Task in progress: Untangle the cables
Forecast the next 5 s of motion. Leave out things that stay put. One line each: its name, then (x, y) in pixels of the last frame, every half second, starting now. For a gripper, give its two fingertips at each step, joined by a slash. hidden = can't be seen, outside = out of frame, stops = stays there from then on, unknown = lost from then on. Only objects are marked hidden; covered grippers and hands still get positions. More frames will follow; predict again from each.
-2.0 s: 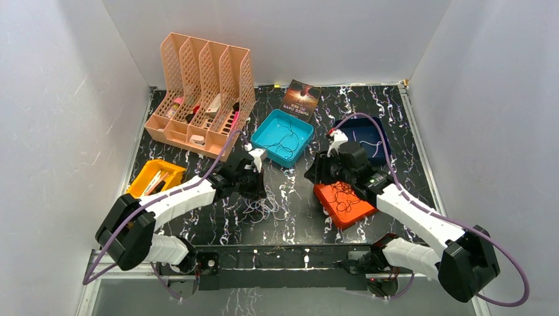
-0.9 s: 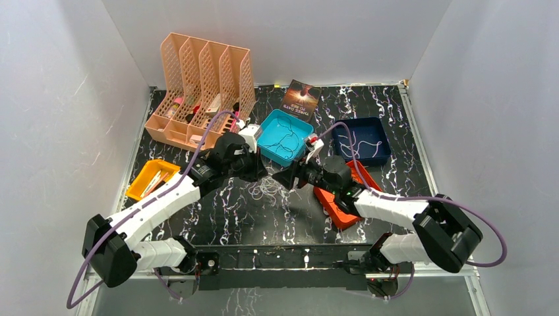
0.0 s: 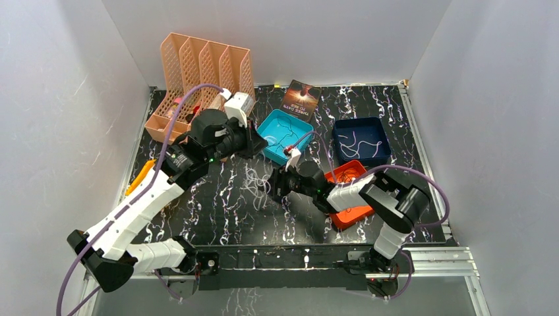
white cable: (259, 169) (263, 163) (262, 147) (242, 120) (220, 79) (245, 106) (247, 118) (258, 126) (282, 137) (274, 148) (290, 144)
white cable: (257, 188) (261, 192) (263, 203) (263, 209) stops
robot's left gripper: (267, 142)/(268, 143) (261, 121)/(262, 121) (253, 84)/(254, 84) (239, 49)/(240, 50) (232, 29)/(233, 30) (242, 55)/(243, 55) (243, 66)/(244, 66) (266, 88)/(267, 89) (279, 106)/(279, 107) (283, 114)/(283, 115) (282, 113)/(283, 114)
robot's right gripper: (258, 186)/(267, 182) (265, 196)/(270, 194) (265, 202)/(270, 200) (264, 206)/(269, 204) (267, 211)/(273, 207) (277, 190)/(288, 182) (289, 175)/(300, 164) (280, 171)/(289, 154) (275, 164)/(286, 147) (265, 155)/(276, 139) (273, 142)/(274, 141)

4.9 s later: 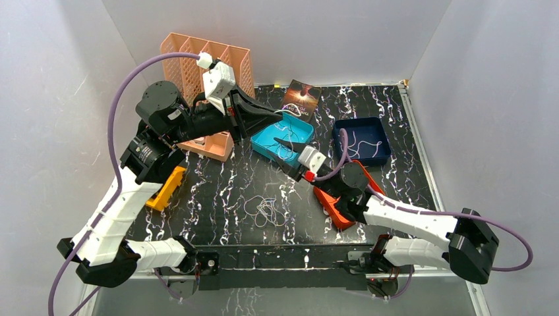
white cable: (287, 141) (297, 152) (279, 132) (272, 129) (263, 134) (258, 141) (264, 140) (265, 143) (266, 143) (287, 138) (319, 134)
robot's left gripper: (283, 114)/(283, 116) (275, 108)/(276, 109) (260, 101)/(261, 102) (262, 100)/(263, 101) (262, 99)/(263, 100) (262, 99)/(263, 100) (262, 99)/(263, 100) (262, 99)/(263, 100) (262, 100)/(263, 101) (258, 99)/(259, 100) (251, 125)/(266, 132)
robot's right gripper: (266, 148)/(273, 138) (281, 145)/(281, 145) (281, 156)/(281, 156) (268, 152)/(270, 149) (265, 150)/(268, 145) (265, 149)/(267, 146) (264, 151)/(270, 142) (265, 146)/(272, 137) (264, 143)/(270, 137) (270, 138)/(270, 138) (306, 125)/(306, 125)

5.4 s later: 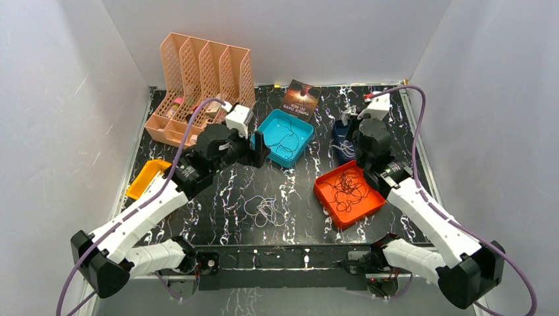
robot's left gripper: (250, 142)/(270, 149) (251, 155)/(270, 164) (252, 158)/(271, 167) (252, 158)/(271, 167) (252, 158)/(271, 167) (252, 158)/(271, 167) (252, 158)/(270, 167) (251, 157)/(270, 166) (250, 160)/(269, 168) (249, 163)/(268, 170) (249, 165)/(268, 172)
robot's right gripper: (353, 117)/(353, 117) (366, 110)/(366, 110) (372, 119)/(372, 119) (370, 130)/(370, 130) (359, 137)/(359, 137) (362, 134)/(362, 134) (360, 139)/(360, 139) (361, 129)/(370, 131) (365, 127)/(376, 131) (363, 139)/(367, 140) (362, 150)/(362, 150)

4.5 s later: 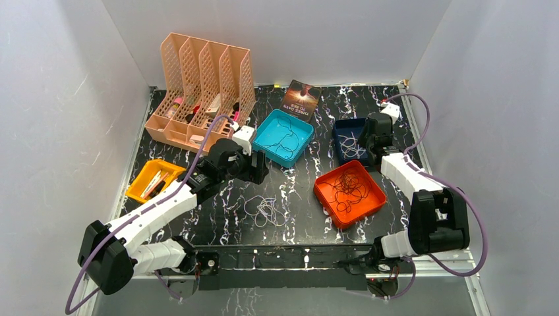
white cable: (265, 211) (265, 211) (265, 211) (265, 211) (265, 211) (265, 211) (266, 211) (267, 211) (266, 207) (265, 196) (268, 192)
robot's left gripper: (249, 163)/(268, 170) (249, 165)/(268, 172) (249, 165)/(268, 172) (249, 167)/(268, 173) (243, 184)/(260, 183) (252, 212)/(266, 208) (252, 213)/(263, 209) (256, 209)/(258, 208) (258, 195)/(259, 194) (261, 178)/(262, 178) (263, 177)/(264, 177)
robot's right gripper: (363, 136)/(368, 137) (362, 148)/(363, 148) (357, 149)/(358, 149) (358, 133)/(364, 135) (341, 138)/(348, 140) (311, 172)/(317, 172) (311, 171)/(318, 172) (311, 172)/(318, 172) (304, 174)/(310, 174) (285, 178)/(295, 175) (272, 185)/(283, 179)

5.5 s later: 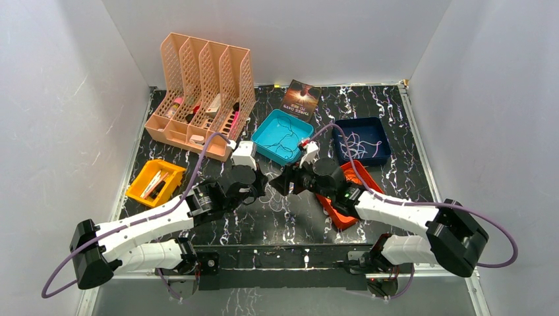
white cable: (273, 191) (273, 192) (273, 192) (272, 193) (271, 192) (269, 190) (267, 189) (267, 187) (267, 177) (268, 167) (270, 157)
robot's left gripper: (266, 177)/(267, 177) (267, 177)/(268, 177) (267, 178)/(268, 178) (266, 178)/(267, 178) (265, 178)/(266, 178) (260, 171)/(261, 171) (260, 167)/(261, 167) (260, 167)/(261, 167) (263, 156)/(264, 156) (257, 117)/(258, 117) (252, 73)/(253, 74)
robot's right gripper: (270, 182)/(282, 176) (270, 177)/(283, 172) (269, 177)/(281, 172) (268, 186)/(278, 180) (270, 185)/(282, 181) (277, 186)/(289, 184) (279, 178)/(290, 171) (270, 179)/(280, 170) (259, 174)/(266, 169) (257, 179)/(262, 175) (262, 194)/(267, 190)

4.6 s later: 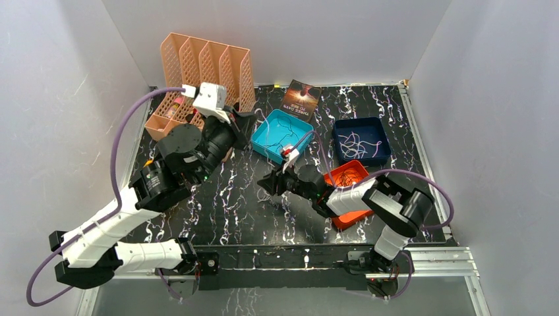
white cable: (268, 164) (271, 155) (273, 145) (267, 139) (255, 133) (183, 116) (179, 122) (243, 113) (230, 113) (240, 115) (246, 114)
robot's left gripper: (256, 113)/(257, 113) (251, 71)/(252, 71) (233, 30)/(235, 31) outside outside outside outside (184, 7)/(186, 7) (210, 16)/(212, 16) (212, 20)/(214, 21) (209, 23)/(211, 24)
robot's right gripper: (257, 181)/(263, 177) (262, 195)/(268, 191) (265, 205)/(270, 201) (266, 208)/(271, 203) (271, 213)/(278, 207) (275, 216)/(282, 210) (270, 186)/(279, 176) (255, 164)/(264, 149) (244, 163)/(253, 148) (243, 161)/(252, 145) (249, 149)/(249, 149)

